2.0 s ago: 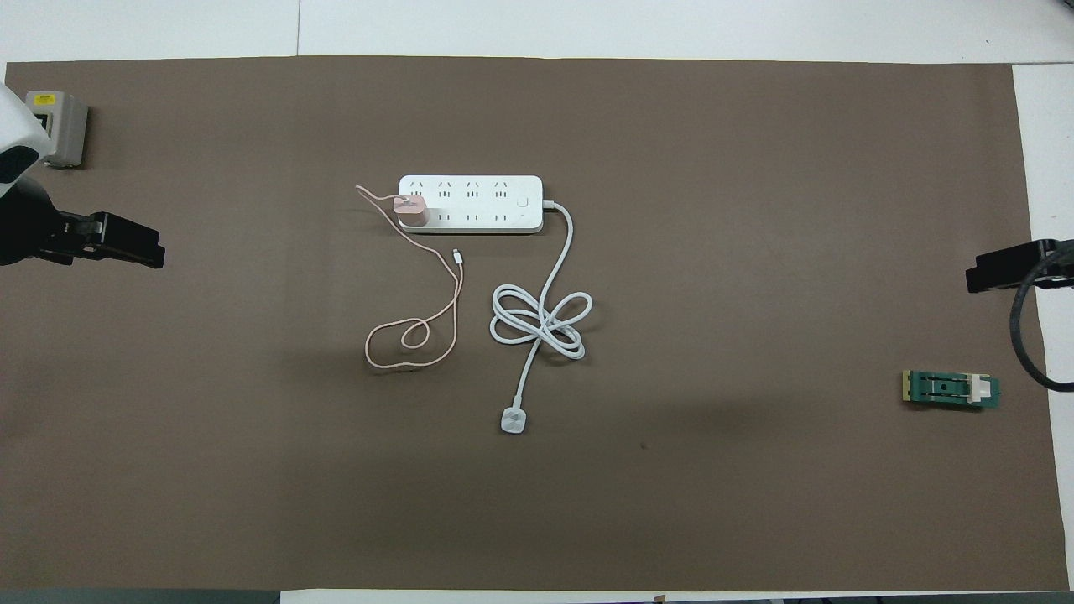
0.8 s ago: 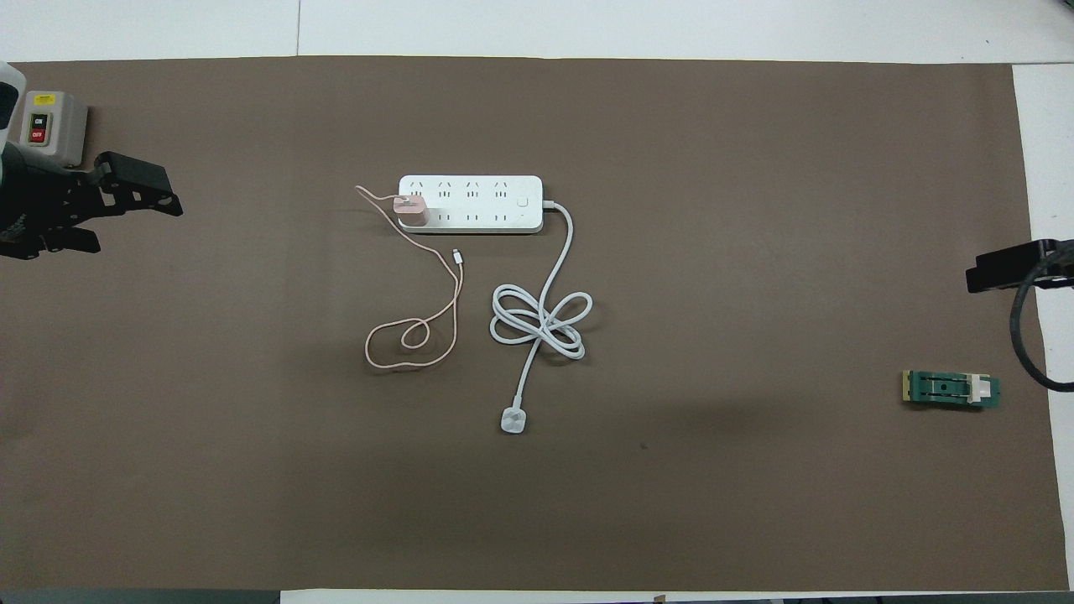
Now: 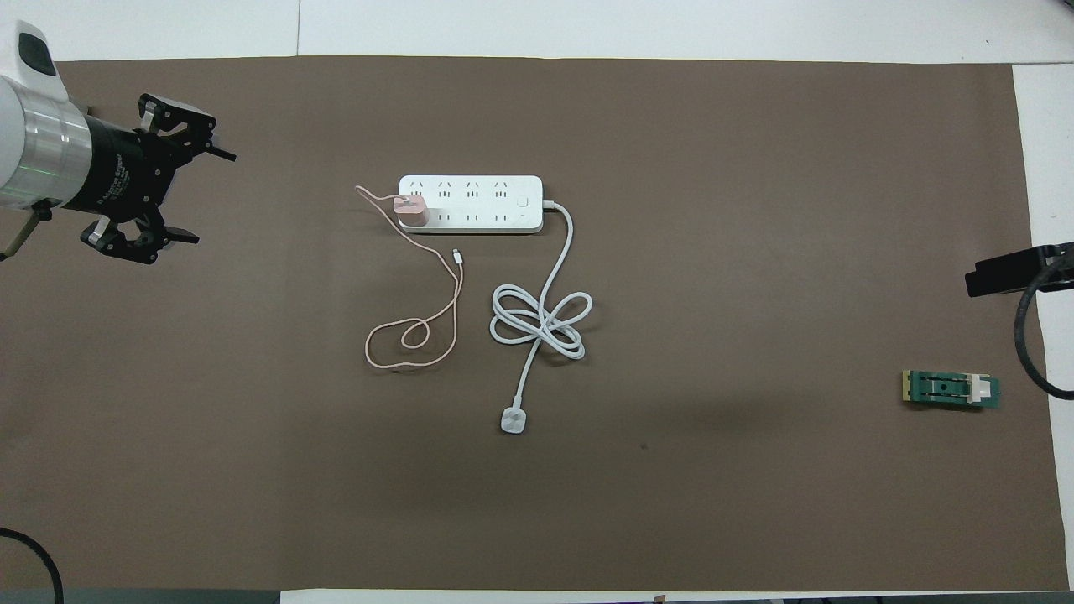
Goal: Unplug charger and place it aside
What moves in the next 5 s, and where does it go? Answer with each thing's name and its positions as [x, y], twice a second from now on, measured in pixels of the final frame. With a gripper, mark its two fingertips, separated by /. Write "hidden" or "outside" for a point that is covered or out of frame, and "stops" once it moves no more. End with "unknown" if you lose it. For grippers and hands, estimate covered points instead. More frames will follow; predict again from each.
robot's left gripper: [224, 156]/[191, 232] [260, 146]/[237, 222] [313, 166]/[299, 234] [348, 165]/[347, 226] [362, 159]/[369, 219] [390, 169]/[396, 226] [398, 173]/[404, 230] [404, 183]/[409, 229] [411, 204]/[413, 222] stops
robot's right gripper: [1071, 274]/[976, 283] [908, 296]/[830, 268] [696, 279]/[651, 220] [564, 242]/[548, 178] [528, 230]/[523, 171] [519, 222]/[513, 166] [514, 217]/[509, 161] [508, 225]/[502, 170] [499, 231]/[493, 176] stops

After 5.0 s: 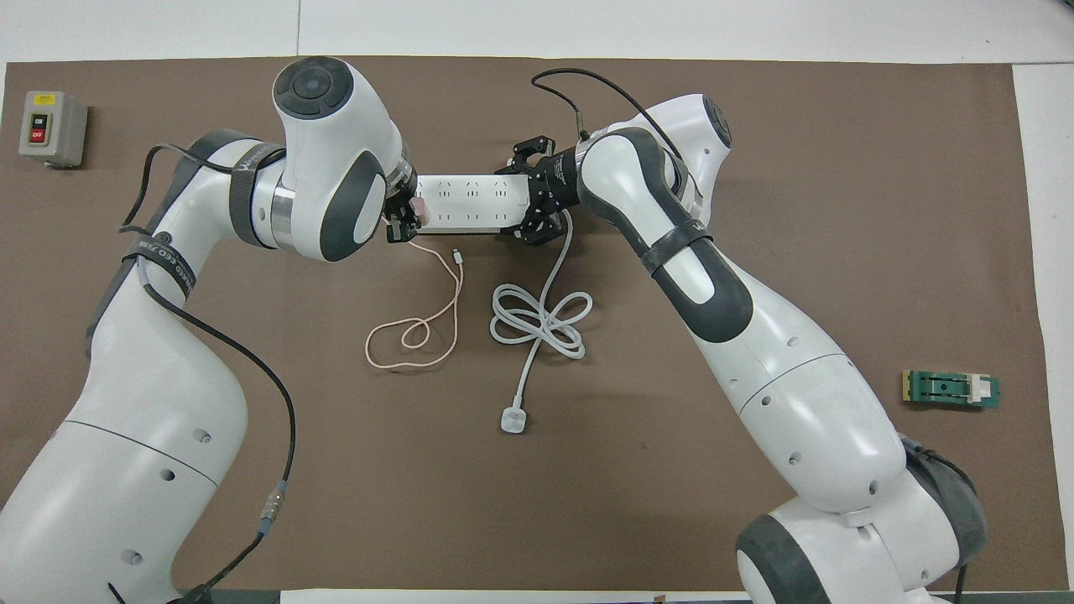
pink charger with cable: [409, 208] [409, 208] [405, 200] [343, 166] [210, 173] [62, 224] [108, 264] [194, 312] [210, 320] stops
robot's left gripper: [412, 205]/[413, 222] [411, 204]/[412, 222] [404, 196]/[405, 214] [339, 158]/[341, 179] [191, 170]/[186, 194] [77, 218]/[59, 238] [130, 260]/[106, 266] [197, 269]/[152, 276] [188, 255]/[116, 266] [153, 246]/[70, 256] [115, 269]/[23, 279]
robot's right gripper: [503, 230]/[497, 179] [502, 230]/[497, 179] [502, 230]/[497, 179] [502, 230]/[497, 179] [493, 233]/[487, 179] [494, 227]/[487, 171] [559, 192]/[549, 129] [684, 174]/[663, 104] [841, 177]/[792, 115] [986, 168]/[908, 151] outside/[1027, 218]

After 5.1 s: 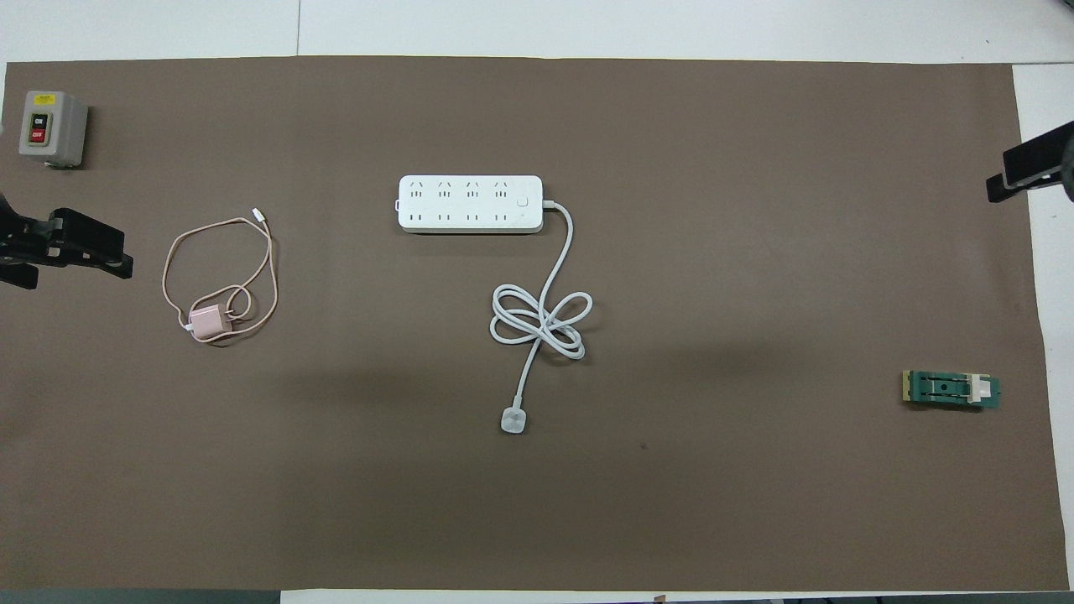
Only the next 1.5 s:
robot's left gripper: [114, 269]/[21, 279] [128, 268]/[35, 276] [140, 266]/[50, 274] [138, 266]/[48, 274]
robot's right gripper: outside/[1038, 235] outside/[1008, 273] stops

